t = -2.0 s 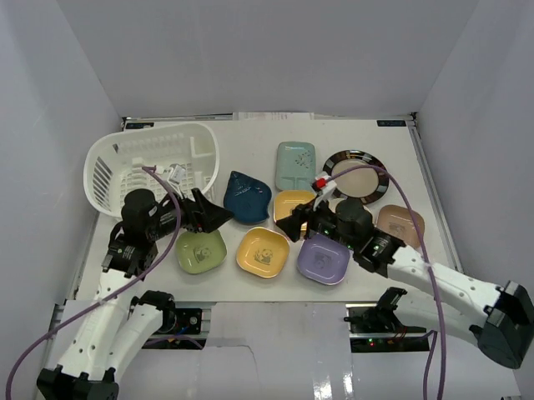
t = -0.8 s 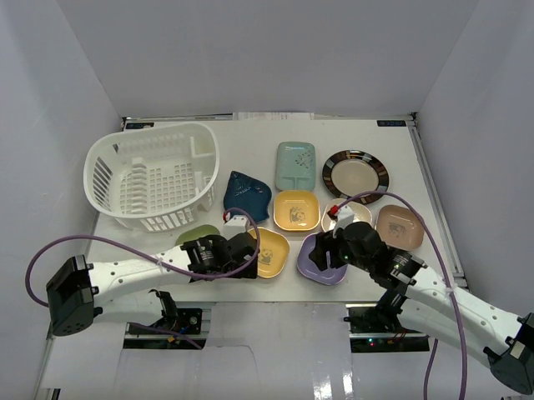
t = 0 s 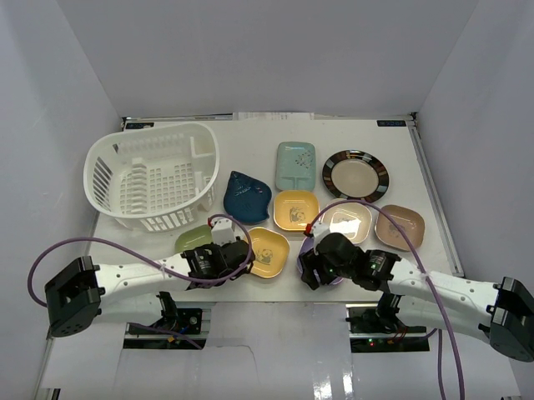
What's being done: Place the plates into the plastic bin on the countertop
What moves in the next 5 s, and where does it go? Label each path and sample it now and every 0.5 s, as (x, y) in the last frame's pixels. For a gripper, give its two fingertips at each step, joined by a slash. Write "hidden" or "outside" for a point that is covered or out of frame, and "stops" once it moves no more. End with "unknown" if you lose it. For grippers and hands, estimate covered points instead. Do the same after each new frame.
yellow square plate: (263, 252) (265, 241) (253, 186) (191, 162) (173, 181) (173, 189) (173, 189) (173, 189) hidden hidden hidden
purple square plate: (323, 259) (324, 261) (328, 264) (318, 262) (280, 223) (228, 184) (183, 149) (171, 180) (170, 199) stops
robot's left gripper: (235, 262)/(244, 261) (240, 258)/(240, 258) (235, 208)/(235, 208) (159, 163)/(159, 163) (152, 190)/(154, 188) (146, 179)/(164, 164) (104, 113)/(138, 114) (166, 162)/(191, 165) (177, 194)/(200, 190) (211, 212)/(222, 209) (227, 248)/(248, 249)
robot's right gripper: (302, 278)/(317, 267) (308, 278)/(313, 274) (308, 267)/(308, 267) (302, 267)/(302, 267) (271, 234)/(271, 234) (211, 199)/(211, 199) (168, 171)/(168, 171) (154, 194)/(157, 182) (192, 177)/(199, 166) (272, 162)/(272, 162) (331, 216)/(344, 213)

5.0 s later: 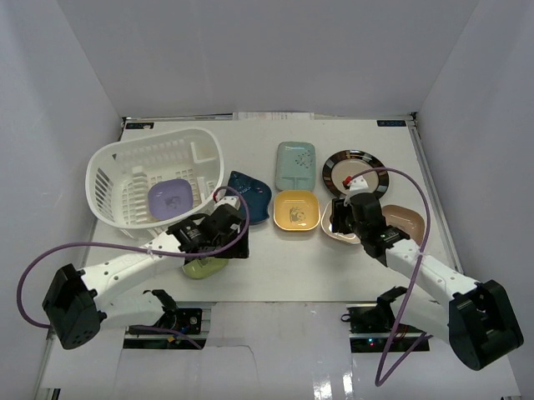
green square plate: (204, 253) (203, 254) (209, 256) (213, 198) (168, 178) (169, 192) (171, 199) stops
cream square plate: (346, 222) (346, 222) (348, 233) (338, 235) (316, 230) (288, 221) (237, 199) (186, 171) (171, 190) (168, 192) (167, 193)
brown square plate: (400, 227) (400, 227) (410, 230) stops
robot's left gripper: (224, 250)/(247, 251) (215, 260)/(232, 260) (227, 257)/(229, 257) (233, 168)/(234, 168) (181, 167)/(182, 167) (186, 184)/(187, 184) (166, 156)/(194, 146) (141, 130)/(169, 128) (159, 135)/(185, 134) (177, 141)/(199, 139) (274, 204)/(292, 203)
robot's right gripper: (331, 218)/(344, 216) (323, 233)/(336, 231) (324, 236)/(326, 236) (316, 230)/(316, 230) (297, 228)/(297, 228) (270, 222)/(270, 222) (224, 204)/(224, 204) (163, 189)/(163, 189) (159, 210)/(161, 200) (178, 185)/(178, 184) (352, 191)/(357, 192)

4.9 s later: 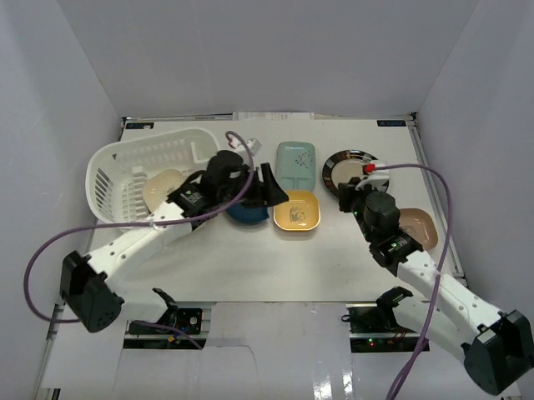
yellow square plate: (296, 211) (296, 211) (296, 211) (296, 211) (300, 214) (287, 199) (197, 176) (168, 184) (168, 192) stops
brown square plate: (412, 230) (412, 230) (407, 234) (403, 233) (392, 227) (379, 215) (324, 221) (261, 198) (203, 171) (180, 183) (170, 188)
robot's left gripper: (269, 197)/(286, 196) (263, 213)/(284, 213) (266, 215)/(284, 215) (272, 215)/(283, 215) (276, 217)/(277, 217) (267, 196)/(267, 196) (155, 173)/(155, 173) (150, 206)/(154, 202) (142, 187)/(160, 171) (137, 139)/(160, 133) (172, 163)/(187, 157)
robot's right gripper: (339, 184)/(340, 184) (383, 214)/(401, 223) (383, 226)/(386, 227) (380, 222)/(381, 223) (376, 215)/(376, 215) (374, 201)/(374, 201) (311, 220)/(311, 220) (251, 212)/(251, 212) (187, 183)/(187, 183) (154, 197)/(156, 192) (206, 174)/(214, 166)

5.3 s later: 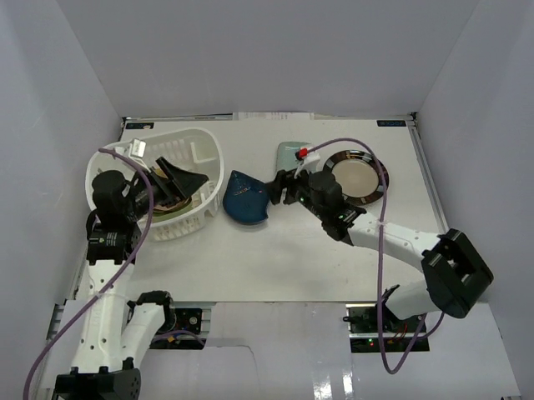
dark blue leaf-shaped plate: (247, 198) (246, 197) (244, 194) (243, 196) (235, 188) (214, 171) (152, 171) (156, 184) stops
robot's left gripper: (194, 182)/(207, 177) (219, 215)/(232, 223) (220, 223)/(233, 233) (220, 222)/(233, 233) (212, 200)/(228, 211) (198, 174)/(215, 187) (194, 172)/(212, 185) (186, 176)/(208, 180) (194, 207)/(216, 211) (204, 211)/(224, 218) (205, 211)/(224, 218)
robot's right gripper: (264, 184)/(281, 178) (264, 206)/(276, 208) (257, 195)/(265, 198) (256, 196)/(263, 199) (280, 211)/(281, 211) (230, 159)/(231, 159) (176, 172)/(177, 172) (179, 161)/(194, 157) (305, 197)/(317, 199) (303, 183)/(311, 191) (307, 192)/(308, 193)

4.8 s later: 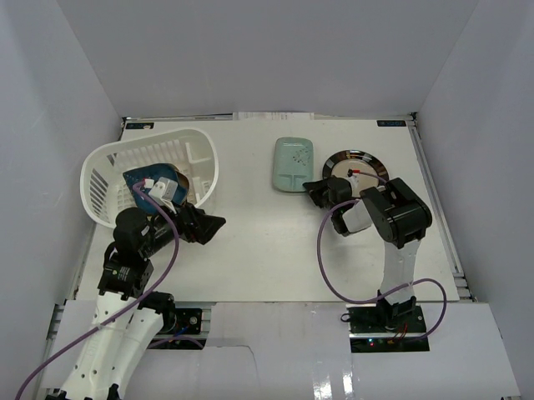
mint rectangular plate: (293, 164) (283, 154) (185, 161) (156, 178) (159, 188) (160, 190) (160, 190) (160, 190) (160, 190) hidden hidden
round dark-rimmed plate: (355, 177) (355, 177) (355, 177) (355, 177) (355, 177) (355, 177) (355, 177) (348, 177) (261, 151) (178, 170) (162, 179)
robot's left gripper: (205, 211)/(224, 218) (201, 195)/(221, 204) (184, 176)/(204, 194) (191, 191)/(211, 203) (191, 195)/(212, 205) (196, 204)/(217, 212) (207, 215)/(226, 226) (208, 213)/(226, 224) (195, 181)/(212, 200) (189, 184)/(208, 202) (188, 184)/(208, 201)
robot's right gripper: (305, 184)/(305, 185) (302, 175)/(302, 175) (212, 159)/(213, 159) (180, 184)/(181, 184) (179, 177)/(190, 174) (306, 166)/(322, 171) (369, 196)/(378, 211) (361, 193)/(361, 194) (299, 154)/(299, 154) (199, 165)/(199, 165) (178, 167)/(189, 166)

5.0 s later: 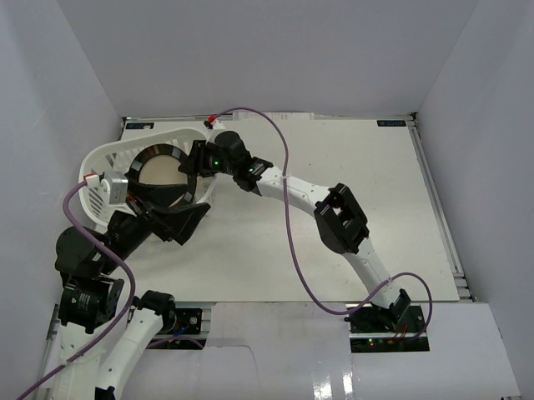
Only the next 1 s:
robot's left gripper: (188, 184)/(208, 201) (175, 180)/(199, 191) (176, 196)/(200, 204)
robot's right gripper: (179, 168)/(189, 167) (190, 151)/(212, 146) (296, 198)/(320, 189)

